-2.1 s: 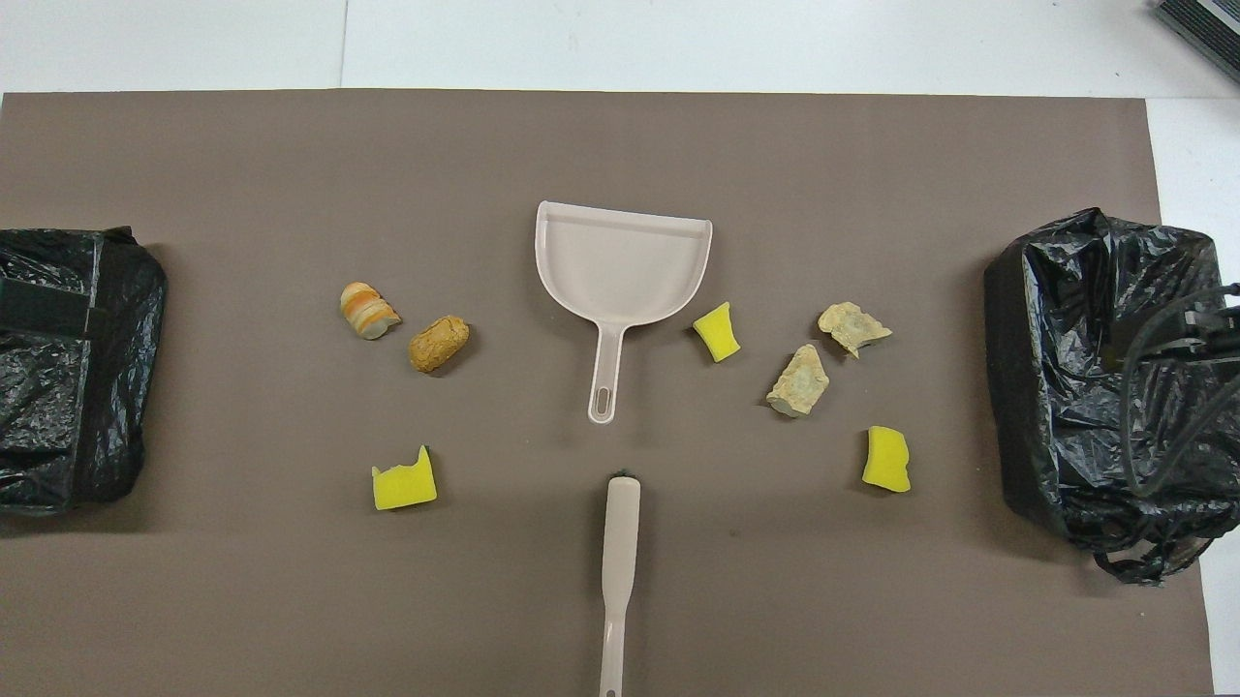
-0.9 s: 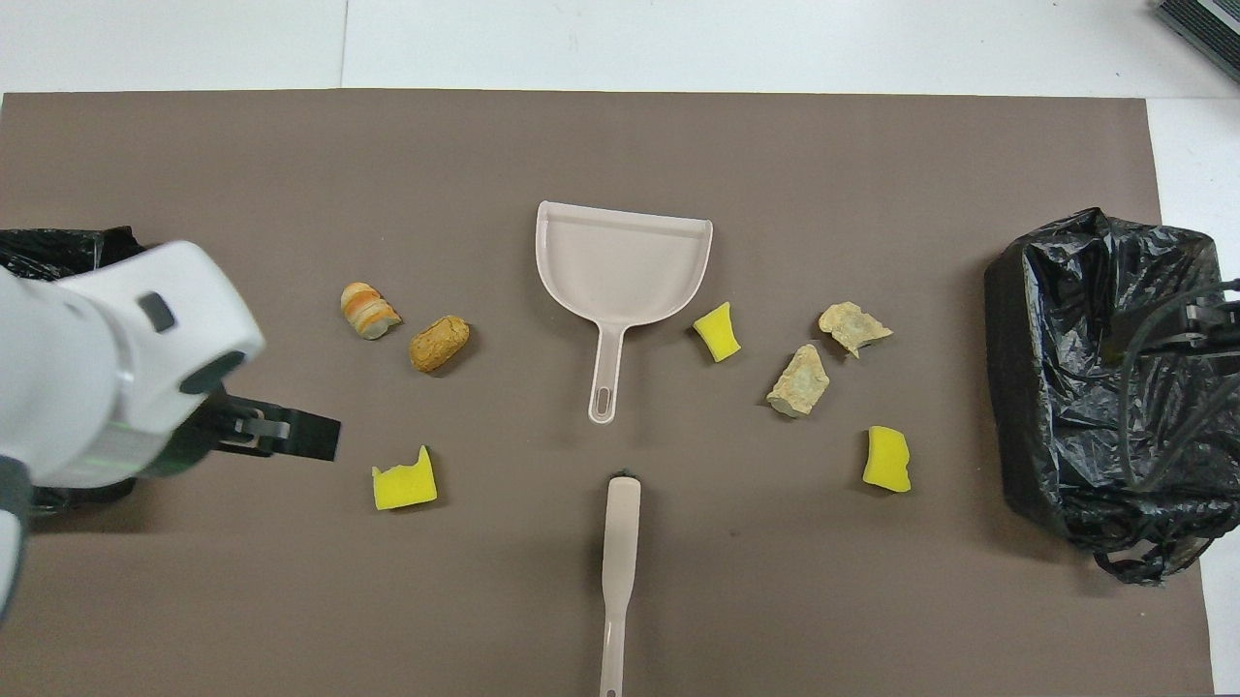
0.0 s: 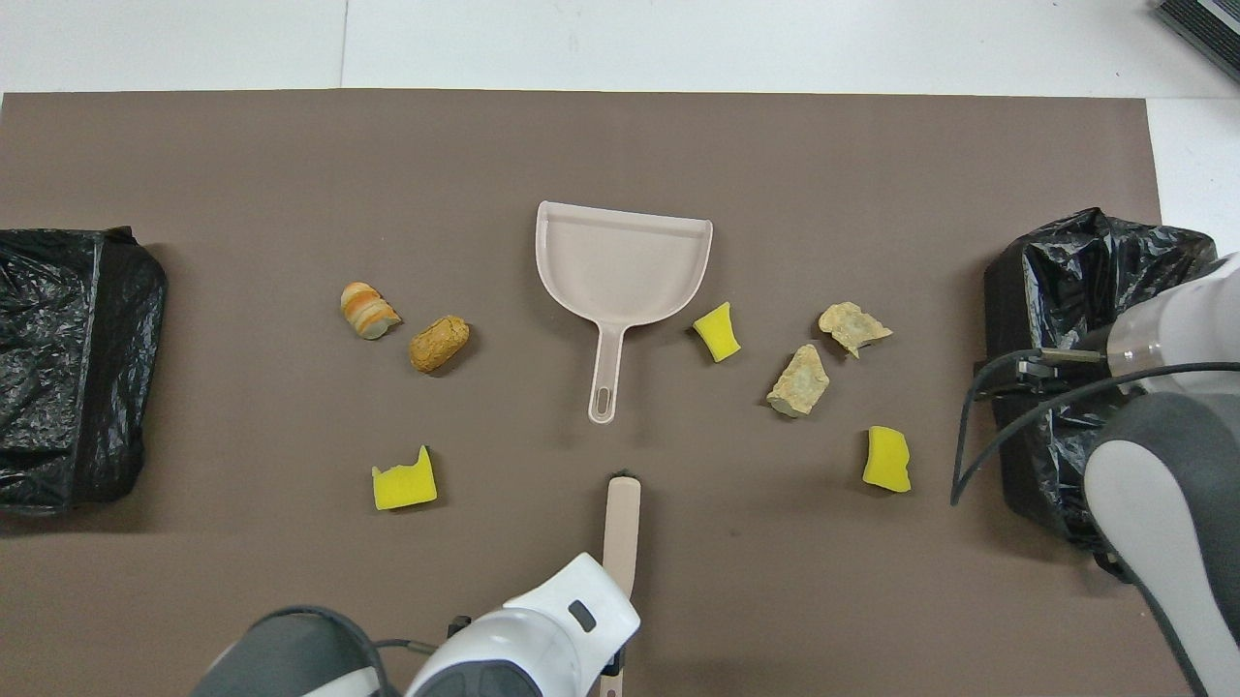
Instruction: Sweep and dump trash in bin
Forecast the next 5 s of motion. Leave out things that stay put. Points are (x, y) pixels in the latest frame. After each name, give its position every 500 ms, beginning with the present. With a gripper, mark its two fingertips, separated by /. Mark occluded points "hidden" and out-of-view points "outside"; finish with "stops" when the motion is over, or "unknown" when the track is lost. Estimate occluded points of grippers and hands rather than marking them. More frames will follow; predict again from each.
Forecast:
beige hand brush: (618, 581) (618, 581) (618, 581) (618, 580) (609, 575) (521, 543) (386, 459) (288, 341) (267, 267) (277, 265) (326, 339)
striped toy croissant: (368, 310) (368, 310) (368, 310) (368, 310) (368, 310) (368, 310) (368, 310) (368, 310) (368, 310) (368, 310) (394, 338)
robot's left gripper: (589, 634)/(501, 626) outside (638, 686)/(563, 680) (616, 681)/(588, 678) (604, 684)/(583, 680) (507, 639)/(484, 636) (363, 561)/(339, 557) (249, 434)/(226, 431) (235, 338)/(213, 335) (247, 345)/(227, 340) (286, 419)/(267, 412)
robot's right gripper: (1071, 396)/(979, 385) (926, 357)/(850, 331) (772, 341)/(707, 300) (692, 365)/(624, 333) (699, 352)/(629, 324) (697, 355)/(627, 327) (663, 388)/(591, 371) (652, 408)/(582, 393) (645, 387)/(578, 375) (636, 387)/(591, 378) (632, 367)/(607, 361)

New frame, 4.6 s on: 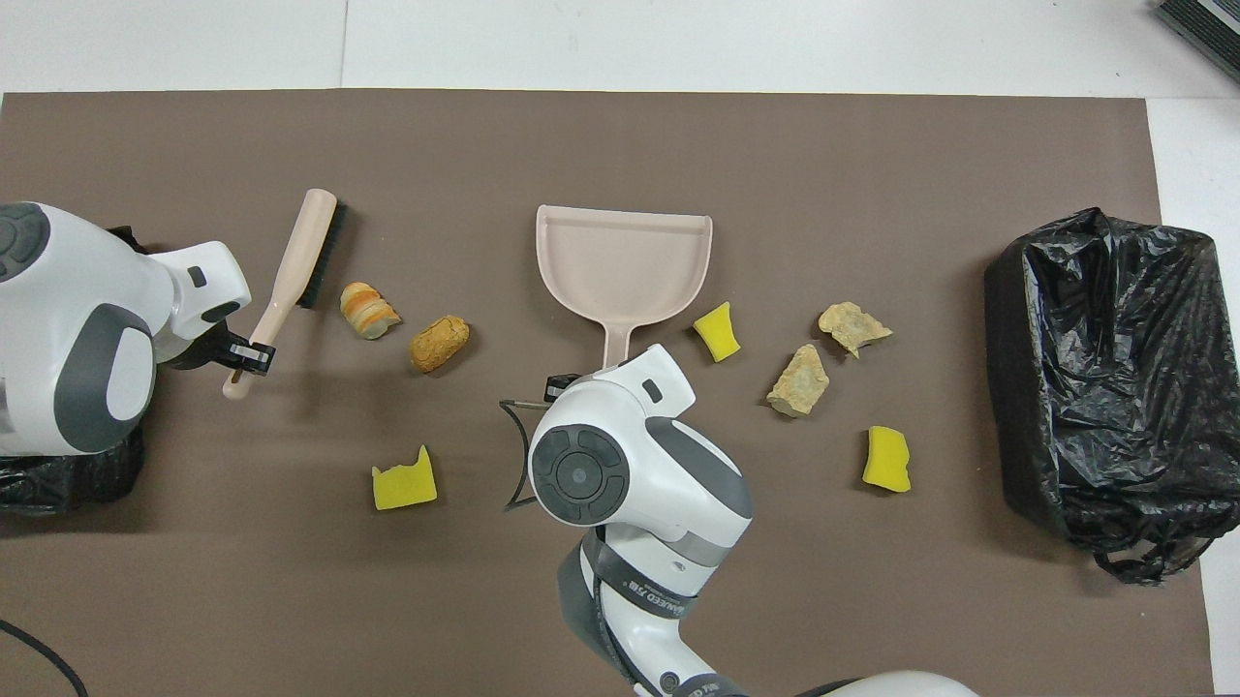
beige dustpan: (622, 277) (641, 254) (671, 262) (679, 309) (669, 369) (654, 383) (634, 369) (625, 358) (621, 359) (616, 365) (617, 371)
beige hand brush: (293, 283) (340, 363) (308, 429) (282, 491) (303, 535) (348, 533) (377, 480) (401, 435) (447, 425) (527, 434) (547, 500)
striped toy croissant: (368, 310) (404, 350) (417, 365) (422, 372) (422, 372) (422, 372) (422, 372) (431, 370) (473, 370) (537, 383) (536, 410)
golden brown nugget: (438, 343) (453, 348) (464, 350) (469, 350) (469, 350) (469, 350) (469, 350) (477, 349) (507, 339) (543, 322) (545, 317)
notched yellow sponge piece: (405, 482) (405, 482) (405, 482) (405, 482) (405, 482) (406, 481) (424, 466) (449, 448) (477, 449) (506, 457) (494, 467)
robot's left gripper: (261, 365)/(241, 360) (297, 444)/(278, 436) (274, 515)/(252, 507) (264, 591)/(238, 593) (343, 625)/(319, 636) (419, 594)/(401, 611) (447, 534)/(431, 550) (445, 498)/(427, 508) (450, 501)/(429, 507) (555, 514)/(534, 519) (584, 577)/(561, 579)
robot's right gripper: (629, 384)/(600, 378) (638, 363)/(613, 360) (723, 339)/(696, 348) (775, 363)/(758, 386) (788, 358)/(786, 385) (777, 352)/(779, 378) (756, 346)/(756, 372) (751, 350)/(747, 376) (749, 351)/(745, 377) (736, 362)/(733, 387) (737, 365)/(734, 391)

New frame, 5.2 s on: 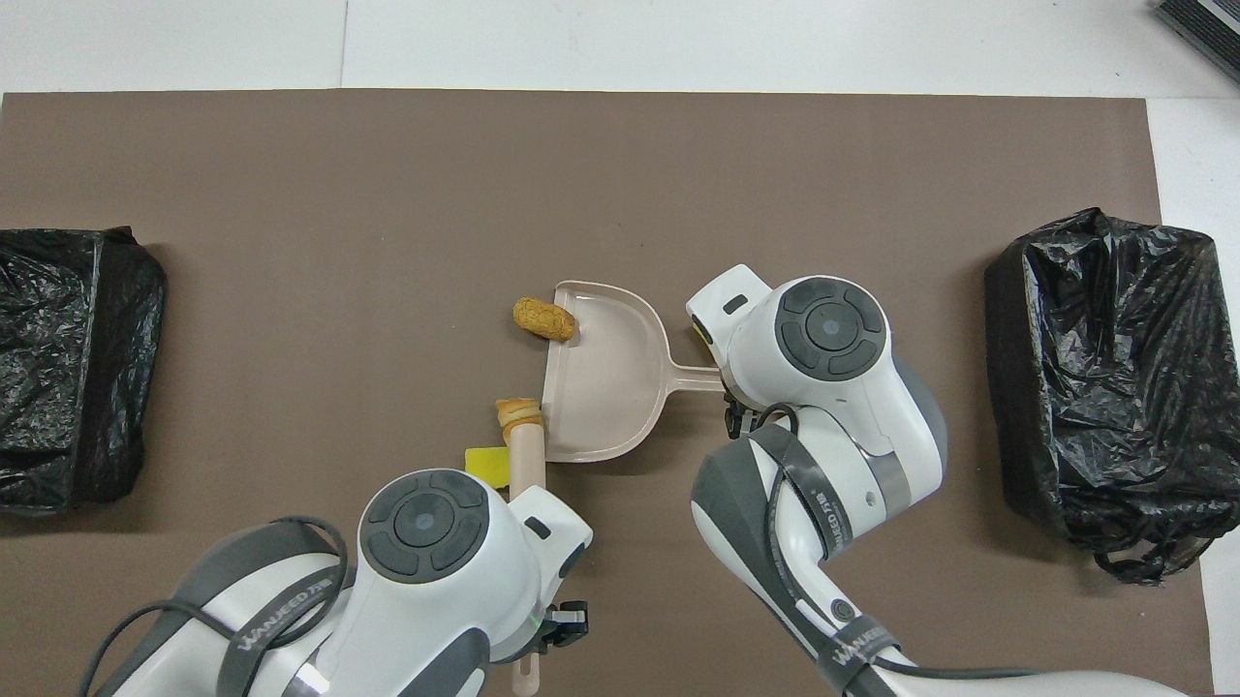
beige dustpan: (618, 374) (616, 376) (623, 403) (624, 409) (626, 409) (635, 401) (637, 394) (634, 392) (643, 396) (664, 389) (672, 385)
beige hand brush: (527, 544) (462, 597) (476, 546) (511, 500) (574, 498) (540, 439) (474, 356) (501, 366) (562, 412) (610, 409) (592, 390)
striped toy croissant: (517, 420) (506, 426) (506, 426) (529, 409) (587, 389) (619, 375) (622, 367) (622, 366) (633, 376) (657, 377) (667, 375)
golden brown nugget: (544, 319) (544, 319) (536, 334) (535, 337) (536, 336) (539, 336) (541, 337) (550, 338) (600, 343) (620, 343) (630, 340)
notched yellow sponge piece: (490, 470) (488, 476) (490, 476) (540, 458) (614, 442) (586, 423) (544, 414) (542, 412) hidden hidden (620, 420)
robot's left gripper: (541, 639)/(516, 641) (496, 685)/outside (540, 608)/(523, 626) (563, 565)/(545, 577) (619, 593)/(597, 598) (554, 547)/(531, 547) (458, 430)/(436, 427) (485, 448)/(465, 444) (566, 508)/(545, 507) (635, 527)/(613, 528) (630, 484)/(606, 488)
robot's right gripper: (738, 366)/(735, 391) (739, 367)/(736, 393) (748, 381)/(749, 406) (749, 381)/(750, 407) (752, 387)/(752, 413) (763, 386)/(762, 411) (766, 379)/(765, 405) (765, 381)/(763, 406) (771, 387)/(769, 412) (794, 378)/(791, 404) (799, 377)/(796, 402)

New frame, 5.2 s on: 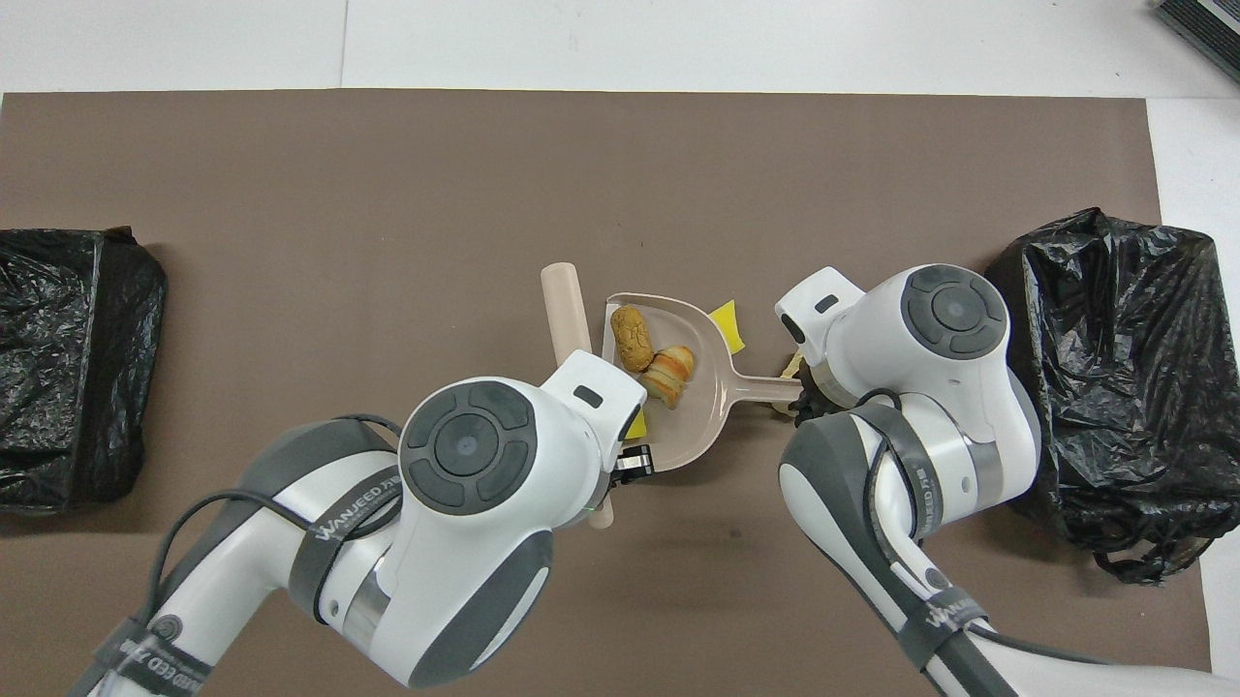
beige dustpan: (672, 383) (703, 382) (816, 364) (944, 359) (1123, 395) (1220, 418) (1238, 405) (1238, 390) (1193, 362) (1062, 313) (895, 282)
beige hand brush: (577, 381) (523, 426) (566, 509) (603, 580) (617, 608) stops
striped toy croissant: (668, 374) (696, 369) (802, 352) (924, 346) (1093, 379) (1197, 403) (1176, 391) (1103, 374) (1066, 370) hidden hidden
golden brown nugget: (632, 339) (656, 334) (765, 312) (889, 302) (1058, 335) (1161, 359) (1130, 348) (1066, 325) (1054, 314) hidden (1054, 314)
notched yellow sponge piece: (620, 420) (644, 419) (754, 401) (877, 396) (1044, 431) (1110, 449) (1112, 440) (1120, 433) (1120, 432) (1120, 432) hidden
robot's left gripper: (611, 475)/(587, 480) (531, 503)/(507, 511) (573, 599)/(549, 602) outside outside outside outside outside (582, 610)/(500, 617) (405, 469)/(320, 470) (279, 372)/(178, 367)
robot's right gripper: (801, 376)/(799, 401) (818, 362)/(819, 389) (937, 339)/(939, 367) (1093, 345)/(1093, 373) outside outside outside outside outside outside/(1232, 375) (1015, 377)/(987, 393)

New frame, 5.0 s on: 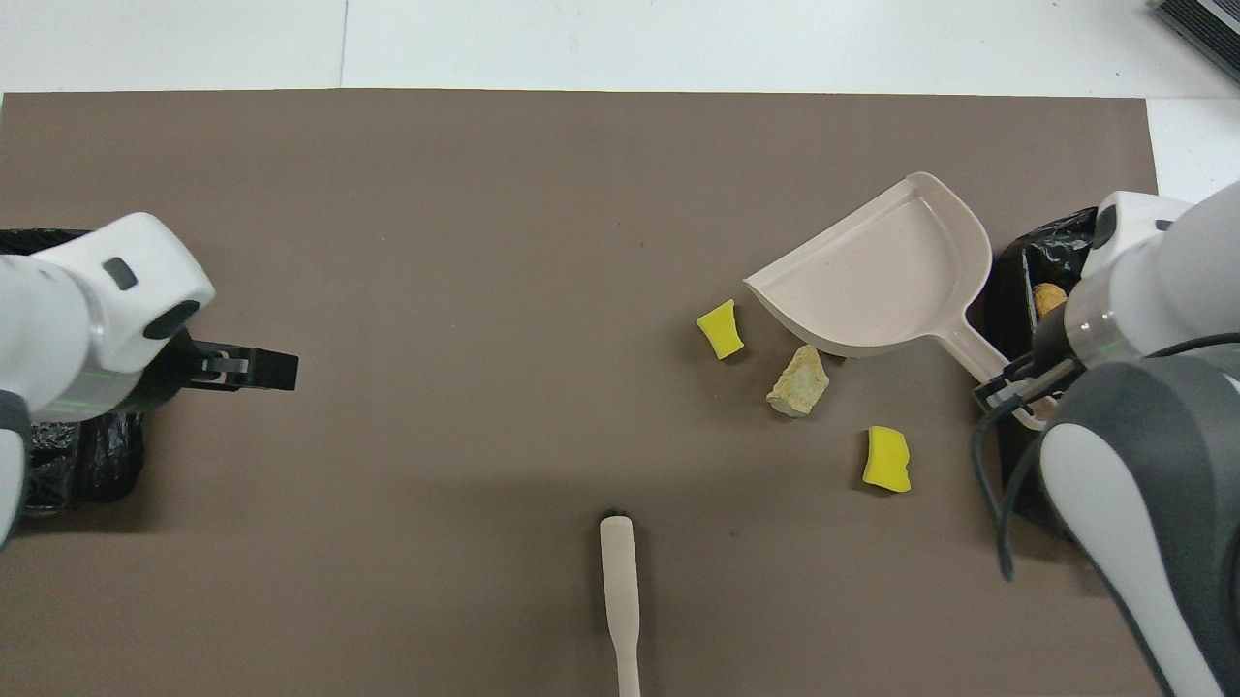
beige dustpan: (891, 281) (752, 276) (635, 301) (591, 329) stops
robot's left gripper: (275, 371)/(173, 365) (171, 342)/(51, 333) (168, 325)/(47, 314) (151, 325)/(30, 316) (143, 337)/(19, 328) (132, 347)/(4, 337) (132, 336)/(6, 327) (148, 344)/(27, 335) (180, 356)/(65, 346) (222, 366)/(112, 352) (238, 365)/(131, 350)
robot's right gripper: (1010, 378)/(982, 393) (803, 385)/(774, 391) (656, 407)/(629, 408) (608, 432)/(582, 431) (657, 463)/(578, 468) (677, 588)/(597, 597) (685, 653)/(606, 663) (673, 678)/(603, 685) (656, 690)/(614, 693) (636, 690)/(594, 690) (643, 674)/(602, 667)

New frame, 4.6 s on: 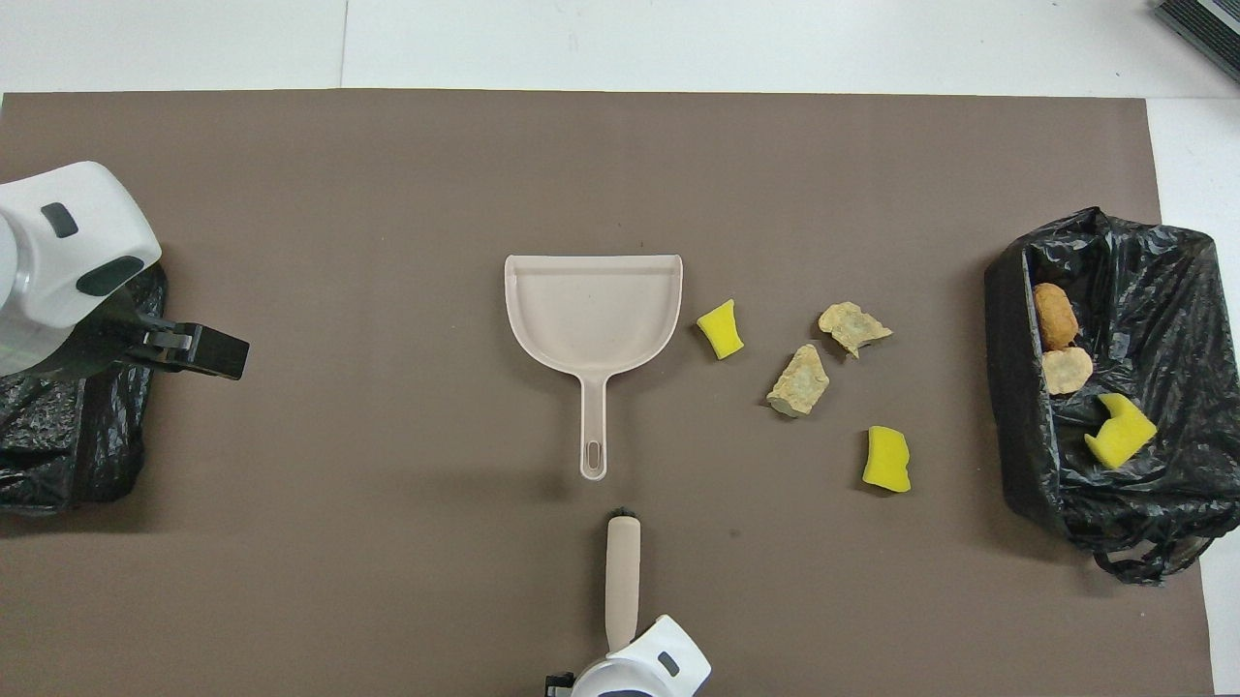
beige dustpan: (593, 327) (593, 327) (593, 327) (593, 327) (593, 327) (593, 327) (593, 328) (602, 338) (589, 361) (577, 405) (566, 434)
beige hand brush: (622, 608) (622, 608) (641, 614) (728, 558) (819, 497) (898, 427) (919, 389) (889, 380) (827, 396) (797, 398) (766, 404)
pale beige chunk: (798, 383) (798, 383) (798, 383) (798, 383) (798, 383) (798, 383) (798, 383) (798, 383) (776, 393) (753, 398) (724, 406)
jagged tan scrap: (852, 327) (852, 327) (852, 327) (852, 327) (852, 327) (852, 327) (852, 327) (840, 317) (782, 329) (760, 333) (738, 339)
robot's left gripper: (230, 364)/(122, 350) (261, 362)/(157, 344) (368, 372)/(274, 357) (416, 378)/(326, 367) (575, 423)/(493, 418) (628, 425)/(553, 424) (614, 432)/(557, 432) (576, 448)/(552, 442) (526, 467)/(504, 454) (478, 496)/(462, 476) (447, 497)/(437, 473)
robot's right gripper: (636, 681)/(594, 679) (640, 681)/(601, 674) (645, 691)/(623, 687) (712, 656)/(689, 653) (838, 562)/(813, 561) (925, 490)/(901, 491) (947, 443)/(924, 447) (923, 428)/(902, 432) (846, 452)/(825, 455) (805, 457)/(784, 458) (784, 467)/(763, 465)

